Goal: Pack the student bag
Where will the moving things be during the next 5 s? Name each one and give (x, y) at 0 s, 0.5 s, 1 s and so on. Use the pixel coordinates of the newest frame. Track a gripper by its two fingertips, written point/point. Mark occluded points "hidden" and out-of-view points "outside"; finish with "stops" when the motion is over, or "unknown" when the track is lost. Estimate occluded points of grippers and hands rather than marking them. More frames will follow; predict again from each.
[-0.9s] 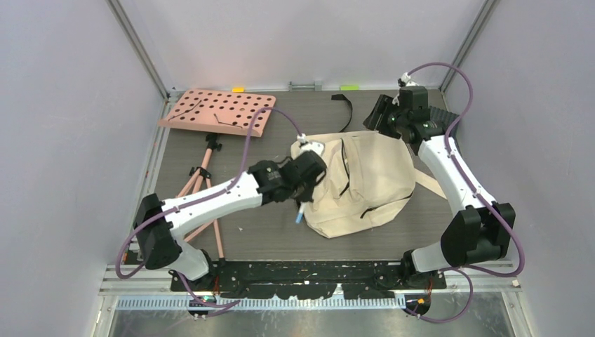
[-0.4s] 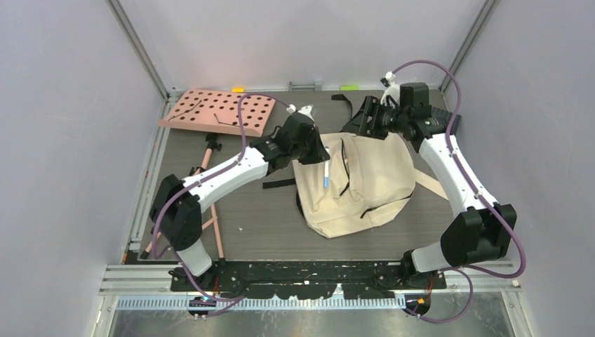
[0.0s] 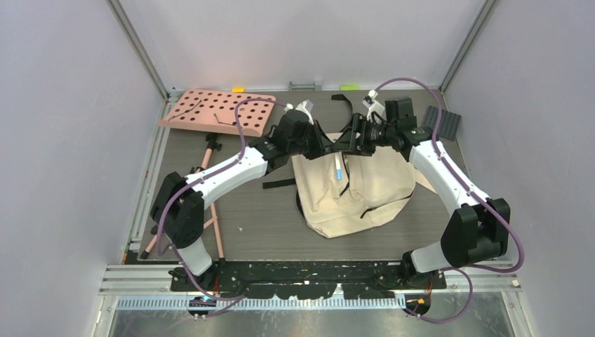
white pen with blue cap: (337, 162) (336, 164) (332, 159) (332, 155) (338, 152) (358, 152) (349, 159) (343, 158) (342, 156) hidden hidden
robot's left gripper: (335, 149)/(336, 148) (333, 152)/(335, 151) (333, 153)/(334, 152) (328, 145)/(329, 145) (329, 145)/(330, 144) (312, 156)/(330, 148) (299, 163)/(318, 155) (302, 164)/(321, 160) (314, 169)/(332, 171) (332, 176)/(345, 185) (339, 178)/(347, 186)
robot's right gripper: (332, 148)/(343, 152) (331, 152)/(338, 154) (333, 153)/(340, 155) (334, 161)/(342, 163) (329, 157)/(330, 158) (358, 156)/(360, 157) (342, 164)/(344, 164) (338, 161)/(339, 161) (335, 158)/(338, 158) (342, 154)/(355, 155) (363, 152)/(377, 155)

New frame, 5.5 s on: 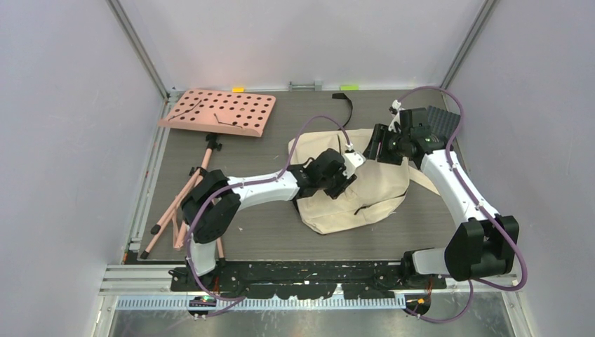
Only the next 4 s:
robot's left gripper: (338, 182)/(344, 189) (338, 183)/(338, 183) (338, 167)/(339, 167) (339, 160)/(339, 160) (336, 158)/(336, 158) (333, 132)/(333, 132) (332, 129)/(333, 129) (308, 119)/(331, 128) (237, 111)/(265, 108)
robot's right gripper: (364, 156)/(378, 159) (364, 160)/(378, 164) (359, 172)/(373, 174) (345, 174)/(360, 173) (349, 174)/(349, 174) (353, 177)/(353, 177) (356, 176)/(356, 176) (348, 161)/(372, 160) (395, 142)/(421, 150)

